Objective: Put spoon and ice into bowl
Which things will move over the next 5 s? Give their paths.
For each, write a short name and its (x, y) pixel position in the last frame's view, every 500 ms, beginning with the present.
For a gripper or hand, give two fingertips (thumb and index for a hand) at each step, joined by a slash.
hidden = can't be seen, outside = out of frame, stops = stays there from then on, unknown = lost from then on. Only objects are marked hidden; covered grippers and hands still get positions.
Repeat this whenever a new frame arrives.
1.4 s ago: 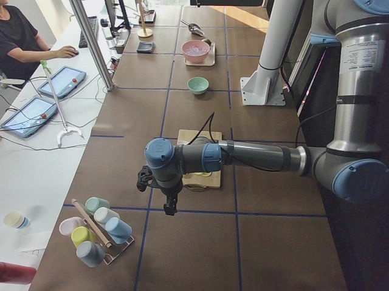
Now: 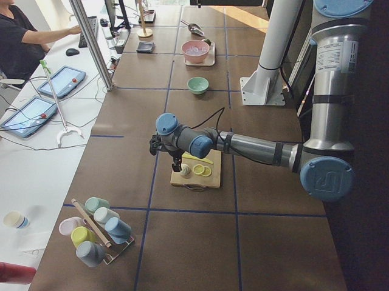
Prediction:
white plastic spoon: hidden hidden hidden (192, 143) (192, 143) (192, 142) (193, 137) (197, 111) (201, 86) (201, 82) (201, 82)
human hand on the left: (80, 27)/(84, 28) (67, 35)/(71, 35) (55, 42)/(59, 43) (49, 45)/(53, 46) stops
robot's left gripper: (181, 169)/(183, 152) (186, 153)/(186, 139) (189, 149)/(190, 136) (191, 150)/(191, 137) (192, 149)/(192, 139) (192, 146)/(192, 142) (192, 141)/(192, 139) (192, 111)/(192, 109) (201, 87)/(201, 86) (200, 83)/(201, 81) (200, 84)/(202, 80)

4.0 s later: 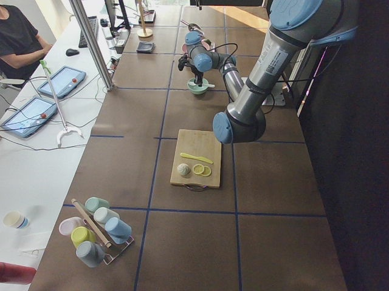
robot's left gripper: (200, 86)/(201, 85) (200, 83)/(201, 81) (200, 84)/(202, 80) (189, 87)/(192, 79) (180, 102)/(184, 92) (177, 114)/(181, 104) stops
robot's right gripper: (202, 9)/(200, 6) (202, 10)/(200, 7) (202, 11)/(200, 8) (199, 17)/(199, 13) (194, 32)/(198, 26) (195, 45)/(201, 41) (195, 51)/(201, 46) (196, 52)/(201, 48) (197, 50)/(199, 49) (197, 54)/(199, 53) (198, 72)/(200, 71)

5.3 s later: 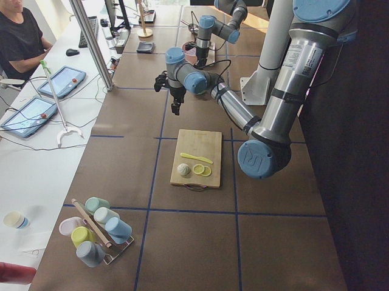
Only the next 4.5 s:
robot's left gripper: (178, 115)/(182, 104) (178, 115)/(182, 104) (177, 122)/(182, 110) (167, 147)/(175, 135) (153, 183)/(164, 165) (155, 188)/(165, 168) (159, 188)/(167, 167) (162, 190)/(168, 169) (166, 198)/(171, 177) (172, 205)/(178, 184)
robot's right gripper: (199, 76)/(200, 75) (198, 78)/(202, 76) (195, 67)/(201, 63) (193, 37)/(198, 34) (196, 16)/(198, 13) (201, 10)/(200, 5) (204, 5)/(202, 0) stops

